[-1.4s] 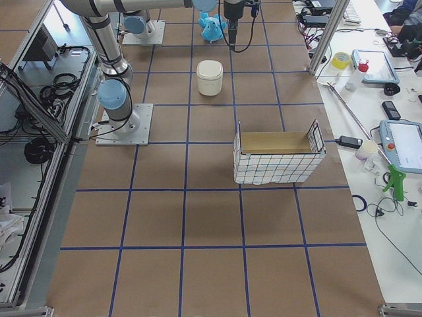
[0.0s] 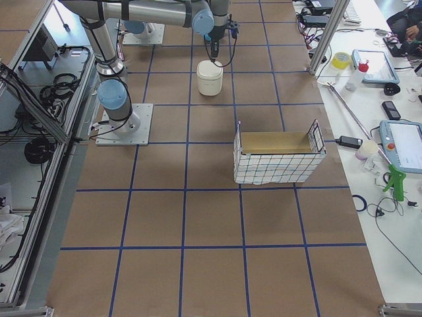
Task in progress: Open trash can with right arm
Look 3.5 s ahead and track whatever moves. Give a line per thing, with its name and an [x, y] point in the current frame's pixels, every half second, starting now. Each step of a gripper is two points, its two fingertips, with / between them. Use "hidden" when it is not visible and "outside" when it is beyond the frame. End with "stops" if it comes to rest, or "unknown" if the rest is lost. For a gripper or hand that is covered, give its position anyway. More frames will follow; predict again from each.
cream trash can lid: [210, 68] [210, 68] [210, 68] [210, 59] stops
black robot gripper: [214, 62]/[214, 61] [212, 65]/[212, 64] [210, 68]/[210, 67] [220, 58]/[220, 57] [235, 57]/[235, 55] [234, 54]/[234, 53] [234, 52]/[234, 50] [233, 50]/[233, 48]

